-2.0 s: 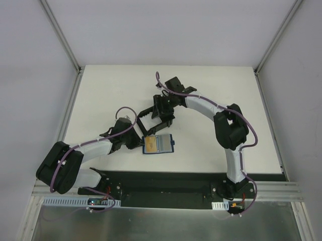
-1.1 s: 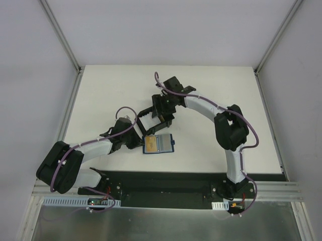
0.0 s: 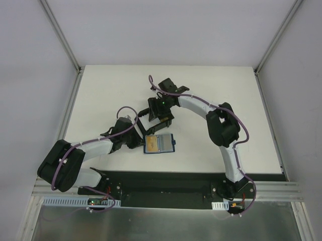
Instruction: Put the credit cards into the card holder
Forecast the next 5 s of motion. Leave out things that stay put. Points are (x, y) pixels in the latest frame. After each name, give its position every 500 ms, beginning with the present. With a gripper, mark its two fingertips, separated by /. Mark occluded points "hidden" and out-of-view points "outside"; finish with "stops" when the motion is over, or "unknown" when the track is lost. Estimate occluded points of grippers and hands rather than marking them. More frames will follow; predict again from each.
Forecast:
black credit card: hidden hidden hidden hidden hidden hidden hidden hidden (155, 117) (157, 111) (165, 125)
robot's right gripper: (150, 120)/(158, 119) (151, 119)/(156, 118) (151, 118)/(158, 117) (152, 114)/(161, 112) (150, 117)/(159, 115) (148, 120)/(156, 119) (150, 120)/(155, 120) (151, 119)/(154, 119) (153, 118)/(154, 118) (157, 114)/(157, 114) (169, 116)/(169, 116)

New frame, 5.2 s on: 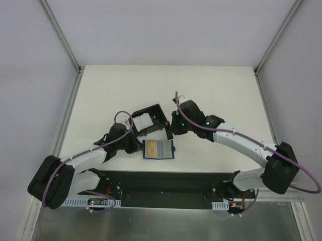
blue card holder wallet: (158, 150) (162, 155) (161, 155) (159, 156) (159, 156) (159, 156) (161, 155) (163, 155) (165, 154) stops
black credit card: (169, 131) (164, 141) (169, 144) (173, 148) (172, 149) (169, 150) (166, 149) (163, 148) (165, 150) (168, 153) (168, 153)
robot's left gripper: (146, 147)/(146, 147) (154, 147)/(154, 147) (151, 148)/(151, 148) (146, 154)/(146, 154) (145, 155)/(145, 155) (145, 155)/(145, 155) (147, 154)/(147, 154) (149, 153)/(149, 153) stops
robot's right gripper: (170, 129)/(170, 129) (166, 142)/(166, 142) (177, 138)/(177, 138) (176, 149)/(176, 149) (174, 147)/(174, 147) (172, 149)/(172, 149) (162, 147)/(162, 147) (163, 145)/(163, 145) (165, 152)/(165, 152) (171, 151)/(171, 151) (170, 153)/(170, 153)

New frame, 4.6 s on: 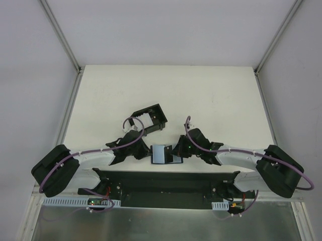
black credit card: (169, 154) (168, 153) (168, 152) (167, 153) (164, 154) (164, 154) (164, 154) (159, 154) (159, 155) (158, 155) (155, 156)
robot's right gripper: (171, 153)/(171, 153) (171, 152)/(171, 152) (170, 151)/(170, 151) (170, 153)/(170, 153) (167, 153)/(167, 153) (167, 150)/(174, 151) (162, 152)/(169, 152) (158, 154)/(164, 154) (159, 150)/(167, 150) (177, 150)/(186, 150) (178, 152)/(187, 153)

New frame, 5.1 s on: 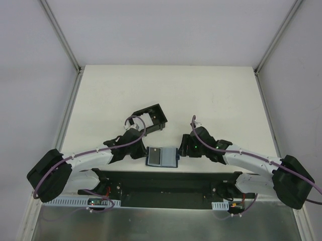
blue card holder wallet: (162, 157) (158, 157) (156, 158) (155, 158) (155, 158) (156, 153) (154, 155) (152, 156) (152, 156) (150, 155) (149, 154)
black tray with white cards: (148, 120) (148, 120) (148, 120) (152, 119) (159, 117) stops
black credit card: (154, 156) (151, 157) (148, 157) (148, 157) (148, 156) (150, 150) (148, 152) (146, 152) (146, 152) (144, 152) (143, 151)
robot's left gripper: (149, 154)/(149, 154) (144, 155)/(144, 155) (142, 155)/(142, 155) (142, 155)/(142, 155) (143, 154)/(143, 154) (146, 145)/(146, 145) (144, 148)/(144, 148) (143, 148)/(143, 148) (143, 147)/(143, 147) (141, 147)/(141, 147) (137, 146)/(137, 146)
robot's right gripper: (178, 153)/(186, 153) (167, 135)/(176, 136) (159, 114)/(170, 113) (164, 115)/(174, 113) (175, 111)/(186, 109) (173, 139)/(181, 135) (165, 159)/(170, 152) (166, 160)/(170, 153) (165, 164)/(168, 156) (164, 160)/(165, 157) (163, 159)/(164, 157)

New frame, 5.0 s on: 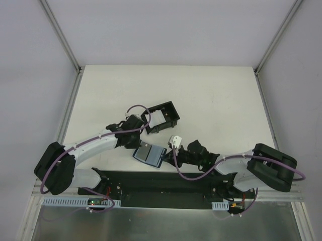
blue card holder wallet: (149, 154) (147, 156) (152, 155) (154, 155) (155, 155) (156, 155) (156, 154) (156, 155) (156, 156) (154, 156) (152, 156)
robot's left gripper: (137, 146)/(137, 146) (136, 147)/(136, 147) (145, 145)/(146, 145) (153, 149)/(154, 149) (156, 151)/(157, 150) (154, 152)/(159, 151) (154, 151)/(154, 151) (155, 153)/(156, 153) (154, 154)/(156, 153) (152, 153)/(155, 153) (146, 148)/(152, 149)
robot's right gripper: (163, 159)/(164, 157) (160, 160)/(161, 157) (161, 159)/(162, 157) (161, 157)/(162, 155) (162, 153)/(163, 152) (164, 153)/(164, 152) (164, 153)/(164, 153) (164, 154)/(165, 154) (161, 160)/(164, 152) (159, 143)/(167, 134) (171, 158)/(177, 156)

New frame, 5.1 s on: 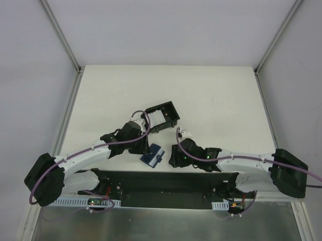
blue card holder wallet: (152, 156) (153, 155) (156, 154) (157, 155) (159, 154) stops
robot's left gripper: (144, 151)/(150, 151) (145, 154)/(151, 155) (148, 156)/(152, 155) (148, 157)/(153, 155) (150, 157)/(155, 155) (149, 154)/(155, 152) (152, 152)/(157, 150) stops
robot's right gripper: (169, 162)/(175, 161) (163, 161)/(169, 161) (159, 158)/(163, 158) (164, 153)/(168, 153) (164, 153)/(168, 153) (164, 149)/(168, 149) (164, 147)/(168, 147) (169, 149)/(170, 150) (167, 151)/(168, 151) (164, 152)/(165, 152) (163, 152)/(164, 152)

